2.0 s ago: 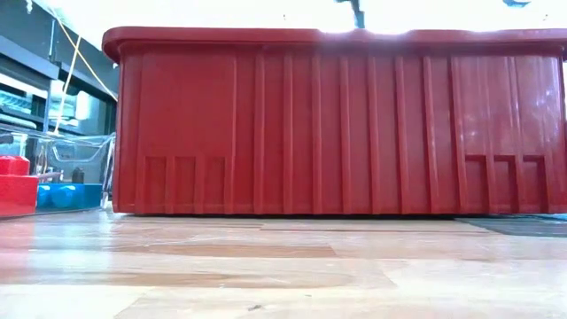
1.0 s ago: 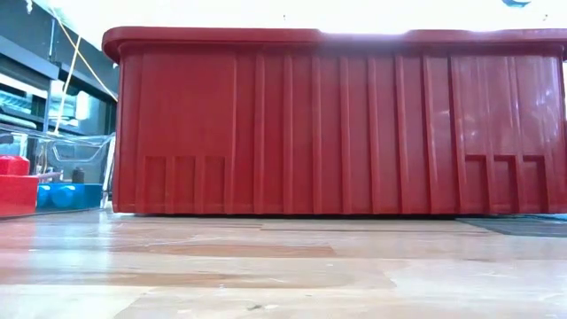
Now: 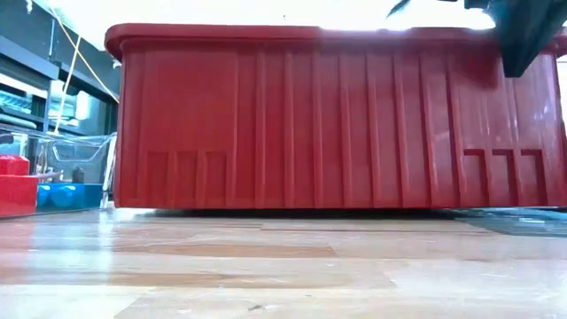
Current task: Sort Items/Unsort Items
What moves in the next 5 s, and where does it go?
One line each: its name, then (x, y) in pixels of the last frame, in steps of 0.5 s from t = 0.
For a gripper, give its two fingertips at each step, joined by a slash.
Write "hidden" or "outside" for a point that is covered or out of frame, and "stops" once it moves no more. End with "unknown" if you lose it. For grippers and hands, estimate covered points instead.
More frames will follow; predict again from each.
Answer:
red ribbed plastic bin: (339, 117) (337, 120) (335, 121) (318, 118) (301, 114) (286, 113) (282, 117) (282, 117) (287, 113) (295, 108) (299, 110)
blue toy block: (67, 197) (67, 197) (67, 197) hidden hidden hidden hidden hidden hidden (41, 197) (37, 198)
red toy block: (16, 187) (16, 187) (16, 187) (14, 187) (12, 187) (11, 187) hidden hidden hidden (2, 192) hidden
black robot gripper: (512, 76)/(492, 71) (470, 53)/(461, 50) outside outside outside outside outside outside outside (543, 82)/(524, 78) outside

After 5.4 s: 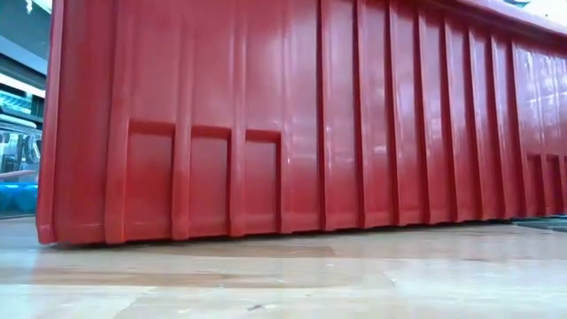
red ribbed plastic bin: (297, 117) (289, 117) (287, 117) (287, 110) (287, 102) (310, 83) (315, 80) (318, 76) (315, 79) (312, 84) (308, 88)

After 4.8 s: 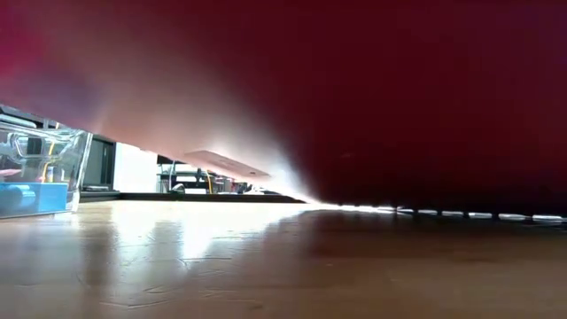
red ribbed plastic bin: (310, 87) (306, 89) (306, 89) (306, 89) (306, 89) (306, 89) (288, 99) (283, 158) stops

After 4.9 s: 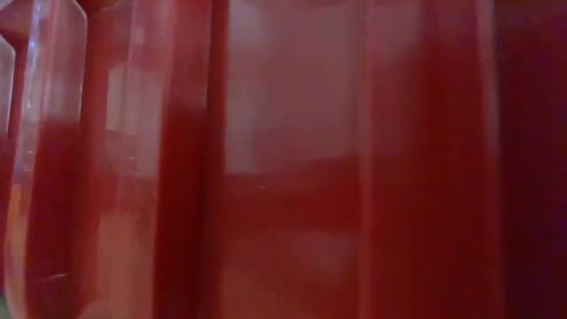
red ribbed plastic bin: (283, 159) (285, 157) (288, 144) (283, 132) stops

